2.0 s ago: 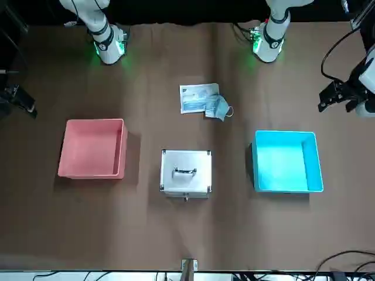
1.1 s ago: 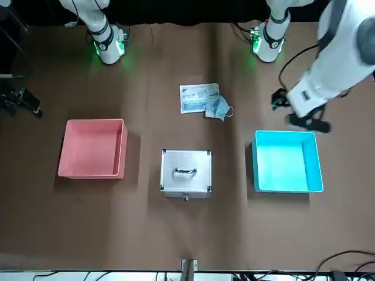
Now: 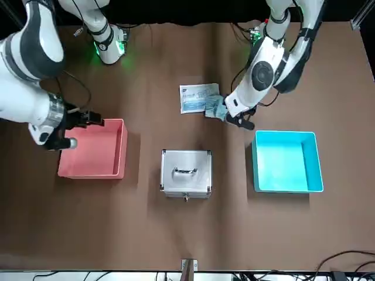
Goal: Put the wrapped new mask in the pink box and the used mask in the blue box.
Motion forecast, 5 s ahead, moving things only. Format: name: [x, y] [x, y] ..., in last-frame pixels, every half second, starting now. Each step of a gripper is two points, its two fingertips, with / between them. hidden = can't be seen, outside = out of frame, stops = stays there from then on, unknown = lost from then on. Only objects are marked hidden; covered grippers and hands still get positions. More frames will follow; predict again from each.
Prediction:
loose blue face mask: [217, 108] [217, 108] [217, 108] [217, 108] [217, 108] [219, 107] [222, 107] [245, 123] [288, 152] [294, 173] [285, 169]
left gripper: [104, 125]/[103, 119] [129, 120]/[128, 115] [151, 113]/[151, 108] [174, 99]/[173, 94] [181, 91]/[180, 86] [185, 89]/[185, 85] [189, 89]/[189, 85] [191, 90]/[191, 86] [192, 91]/[192, 87] stops
right gripper: [223, 102]/[226, 110] [213, 104]/[215, 112] [206, 106]/[208, 113] [208, 104]/[209, 113] [210, 105]/[211, 110] [213, 104]/[213, 109] [216, 104]/[217, 108] [242, 118]/[243, 123] [289, 148]/[289, 153] [294, 170]/[294, 174] [285, 168]/[285, 173]

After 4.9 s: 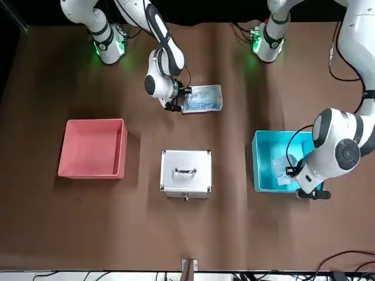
wrapped mask packet: [202, 99] [201, 101] [193, 109] [167, 110] [126, 121] [92, 136] [89, 143] [100, 150] stops
loose blue face mask: [286, 170] [282, 163] [275, 166] stops
left gripper: [192, 92]/[192, 88] [189, 98]/[189, 94] [181, 105]/[181, 101] [156, 103]/[156, 98] [112, 111]/[112, 107] [79, 125]/[79, 120] [77, 133]/[77, 130] [78, 138]/[77, 133] [62, 143]/[62, 139] [42, 141]/[42, 135] [33, 132]/[33, 127]
right gripper: [286, 169]/[286, 173] [281, 164]/[281, 168] [284, 163]/[284, 170] [300, 163]/[301, 171] [308, 144]/[310, 153] [307, 132]/[308, 141] [312, 130]/[314, 137] [315, 129]/[317, 136] [305, 121]/[307, 128] [307, 121]/[309, 127] [305, 113]/[306, 119]

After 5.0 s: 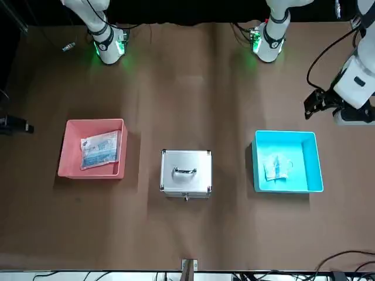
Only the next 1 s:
left gripper: [33, 132]/[33, 127] [35, 127]/[36, 122] [37, 122]/[39, 117]
right gripper: [305, 113]/[306, 119] [309, 113]/[311, 120] [314, 114]/[316, 120]

